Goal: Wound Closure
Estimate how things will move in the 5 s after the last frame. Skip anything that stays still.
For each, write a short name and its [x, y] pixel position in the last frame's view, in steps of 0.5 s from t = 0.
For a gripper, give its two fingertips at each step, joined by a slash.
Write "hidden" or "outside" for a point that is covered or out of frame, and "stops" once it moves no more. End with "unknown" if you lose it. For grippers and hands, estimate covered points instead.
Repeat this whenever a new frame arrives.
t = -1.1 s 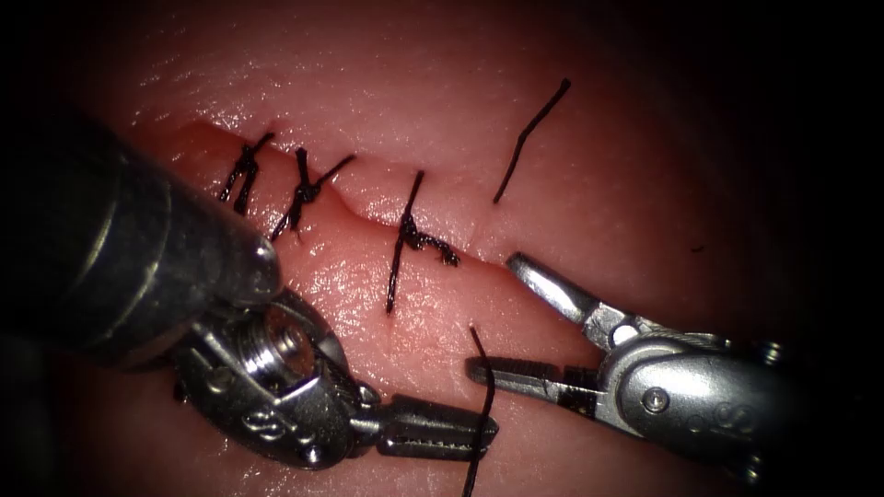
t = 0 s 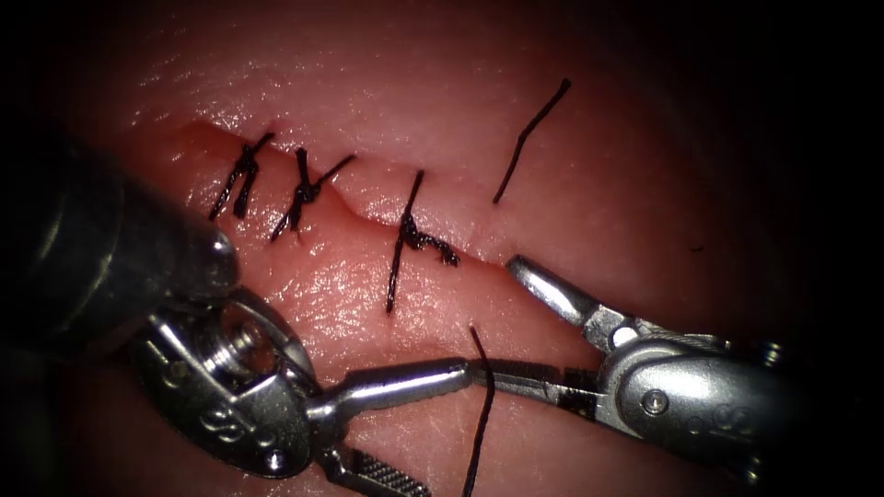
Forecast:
black suture thread: [485, 352] [485, 352] [485, 352] [490, 344] [496, 335] [504, 325] [519, 312] [517, 315] [516, 317] [516, 314] [518, 307]
left gripper: [481, 370]/[434, 495] [519, 417]/[497, 493] [540, 472]/[533, 489] [538, 456]/[530, 477] [535, 441]/[527, 466] [542, 422]/[533, 452] [576, 400]/[568, 432] [577, 397]/[569, 429] [578, 395]/[570, 426] [577, 374]/[558, 445] [575, 340]/[537, 477]
right gripper: [511, 262]/[467, 369] [510, 262]/[467, 369] [510, 262]/[467, 369] [516, 268]/[473, 374] [523, 273]/[480, 378] [532, 269]/[491, 375] [543, 241]/[513, 349] [518, 258]/[504, 361] [492, 276]/[495, 373] [488, 274]/[494, 350] [498, 260]/[499, 303]

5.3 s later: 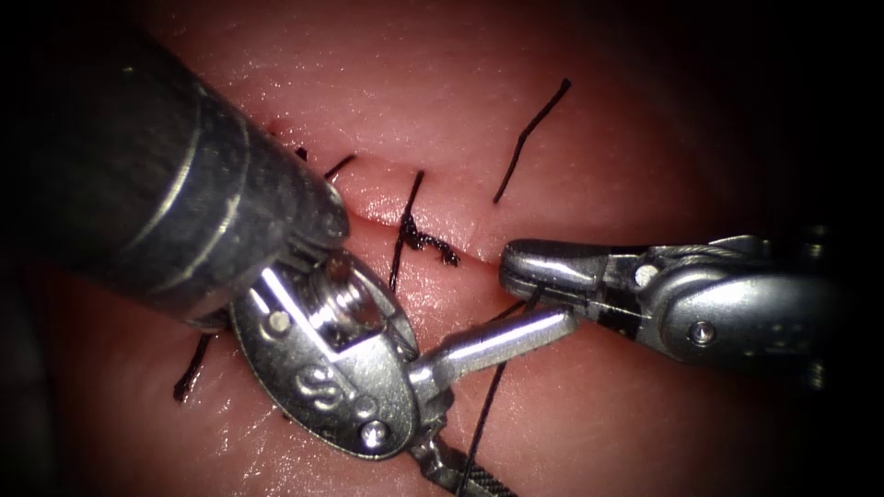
black suture thread: [519, 304] [518, 288] [517, 274] [517, 269] [516, 268] [515, 269] [515, 269] [515, 269] [507, 269] [486, 297] [441, 306]
left gripper: [573, 320]/[525, 495] [572, 340]/[525, 495] [567, 358]/[522, 495] [541, 364]/[506, 495] [521, 382]/[486, 495] [502, 414]/[460, 495] [472, 442]/[432, 495] [446, 487]/[426, 495] [422, 480]/[413, 495] [373, 435]/[366, 468] [274, 322]/[271, 356]
right gripper: [504, 251]/[501, 275] [516, 209]/[512, 231] [527, 173]/[522, 193] [532, 160]/[527, 179] [535, 152]/[530, 170] [534, 153]/[530, 171] [533, 155]/[529, 172] [533, 156]/[529, 174] [540, 164]/[533, 183] [533, 228]/[529, 248] [533, 284]/[529, 306]

